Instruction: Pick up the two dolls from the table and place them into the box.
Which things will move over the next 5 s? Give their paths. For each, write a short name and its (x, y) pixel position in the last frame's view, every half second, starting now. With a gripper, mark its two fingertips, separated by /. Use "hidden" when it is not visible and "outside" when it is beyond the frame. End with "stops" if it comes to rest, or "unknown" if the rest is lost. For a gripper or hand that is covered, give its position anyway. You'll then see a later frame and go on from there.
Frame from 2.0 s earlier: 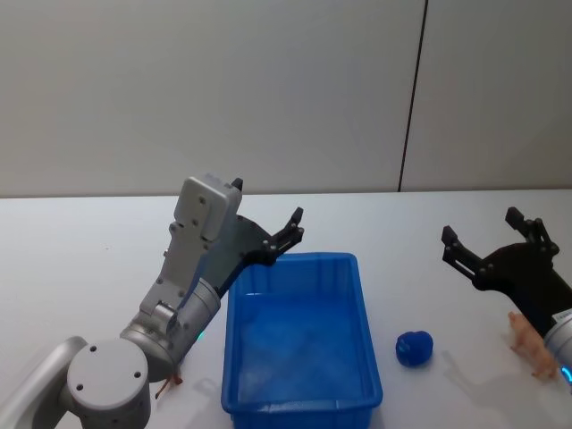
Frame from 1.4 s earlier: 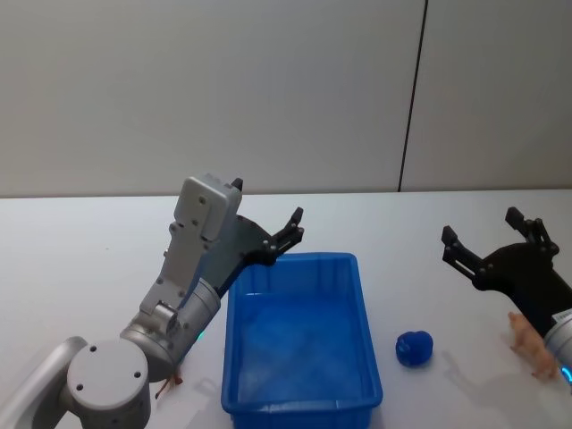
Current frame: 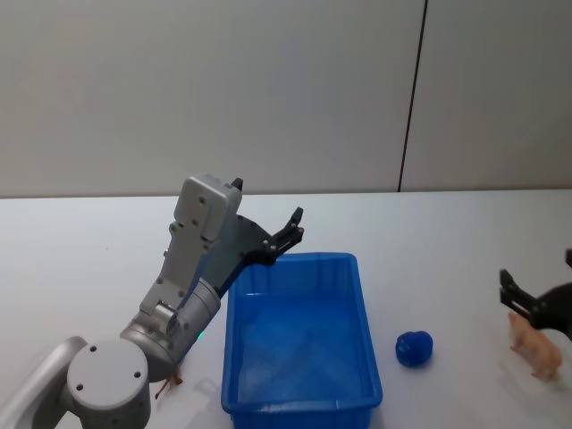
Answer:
pink toy pig: (534, 345) (534, 345) (534, 345) (533, 342) (529, 325) (525, 309) (488, 261) (425, 223) (349, 246) (333, 273) (318, 339)
robot's right gripper: (500, 275)/(562, 255) (529, 315)/outside (536, 339)/outside (527, 355)/outside (533, 356)/(561, 346) (528, 334)/(550, 326) (493, 275)/(515, 267) (429, 244)/(449, 233) (357, 266)/(374, 253) (341, 292)/(357, 278) (333, 303)/(362, 279)

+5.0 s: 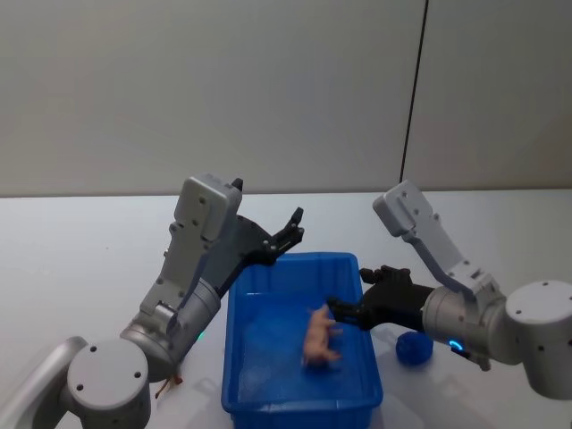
robot's right gripper: (333, 303)/(362, 279) (338, 291)/(380, 259) (392, 260)/(440, 235) (430, 316)/(478, 290) (447, 359)/(495, 328) (437, 367)/(482, 333) (426, 369)/(470, 334) (412, 365)/(454, 332) (399, 365)/(439, 332) (396, 375)/(436, 342) (384, 374)/(420, 343)

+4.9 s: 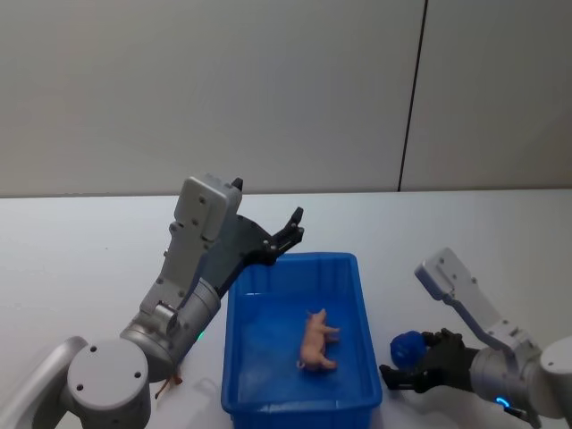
round blue toy: (408, 349) (402, 352) (399, 353) (415, 317) (407, 260) (374, 258) (349, 278) (338, 307) (338, 326) (339, 336) (340, 346)
robot's right gripper: (386, 375)/(424, 342) (385, 369)/(409, 348) (388, 366)/(408, 349) (404, 326)/(421, 312) (398, 266)/(412, 255) (367, 260)/(377, 250) (345, 293)/(352, 284) (319, 310)/(332, 294) (304, 323)/(332, 289) (320, 309)/(355, 270) (360, 282)/(402, 248)

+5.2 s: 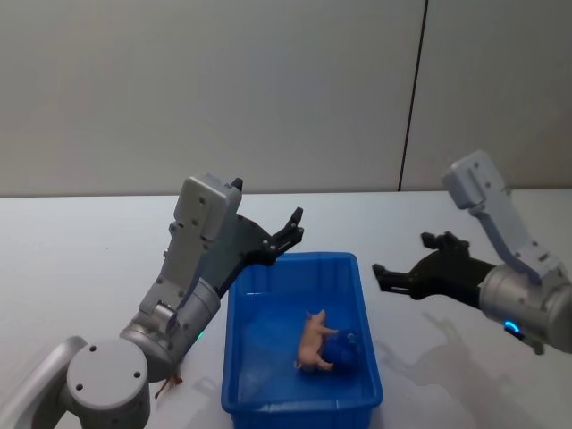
robot's left gripper: (240, 180)/(297, 209) (219, 195)/(276, 222) (173, 236)/(231, 258) (145, 276)/(204, 291) (144, 290)/(203, 301) (144, 306)/(203, 315) (148, 319)/(205, 328) (134, 331)/(192, 339) (138, 337)/(195, 343) (137, 338)/(194, 344) (146, 338)/(187, 343)
robot's right gripper: (379, 273)/(424, 243) (432, 257)/(485, 233) (465, 251)/(523, 231) (475, 250)/(535, 231) (479, 250)/(539, 231) stops

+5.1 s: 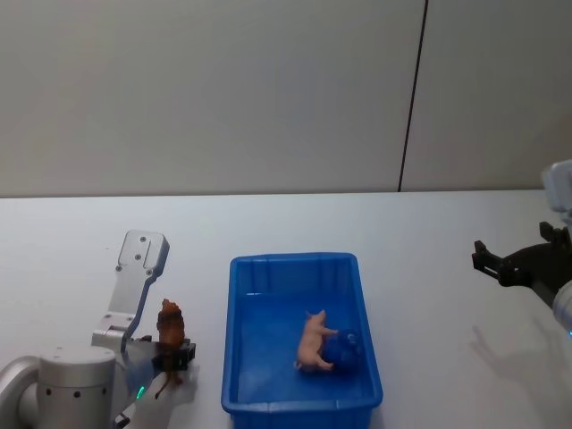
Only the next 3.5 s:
round blue toy: (341, 350) (341, 350) (341, 350) (341, 350) (341, 350) (341, 353) (341, 366) (341, 368)
brown toy lion: (171, 341) (171, 333) (174, 296) (209, 249) (255, 233) (279, 258) (271, 314) (266, 329)
robot's left gripper: (149, 339)/(184, 342) (159, 335)/(180, 337) (162, 300)/(184, 302) (196, 251)/(216, 254) (248, 233)/(267, 238) (271, 252)/(290, 258) (264, 256)/(303, 269) (246, 233)/(296, 249)

